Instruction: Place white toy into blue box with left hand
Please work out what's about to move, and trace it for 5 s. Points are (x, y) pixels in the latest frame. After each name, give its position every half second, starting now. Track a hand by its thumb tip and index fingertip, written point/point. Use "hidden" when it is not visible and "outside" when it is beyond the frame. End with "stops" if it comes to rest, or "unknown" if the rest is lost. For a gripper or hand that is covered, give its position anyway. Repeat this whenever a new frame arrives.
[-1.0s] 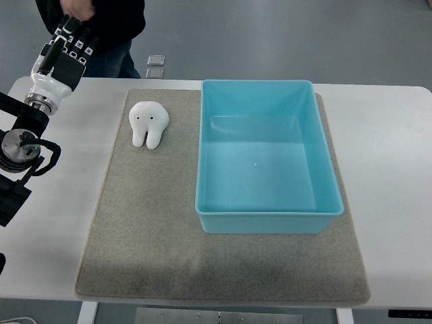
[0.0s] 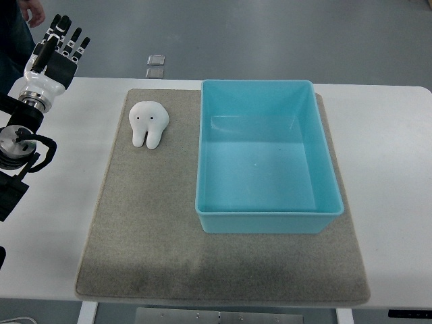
black and white robot hand: (55, 38)/(58, 16) (44, 36)/(51, 8) (38, 41)/(45, 13) (37, 44)/(45, 15) (83, 50)/(81, 11) (126, 57)/(116, 7) (131, 54)/(123, 2) (147, 87)/(150, 32) (145, 113)/(160, 64) (144, 129)/(164, 86) (147, 130)/(165, 97)

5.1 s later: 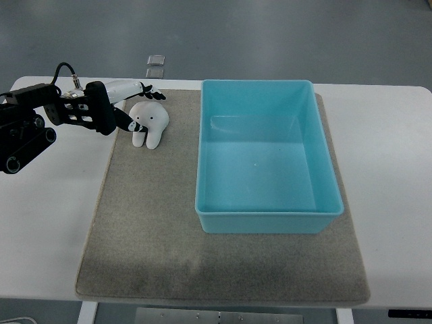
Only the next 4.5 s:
white tooth-shaped plush toy: (149, 124) (147, 122) (183, 109) (242, 100) (260, 157) (267, 158) (259, 160) stops
black and white robot hand: (147, 130)/(165, 98) (149, 123)/(159, 105) (185, 108)/(193, 93) (243, 99)/(255, 82) (257, 158)/(277, 140) (245, 145)/(280, 96) (235, 32)/(215, 0) outside (69, 23)/(64, 3) (59, 43)/(55, 21)

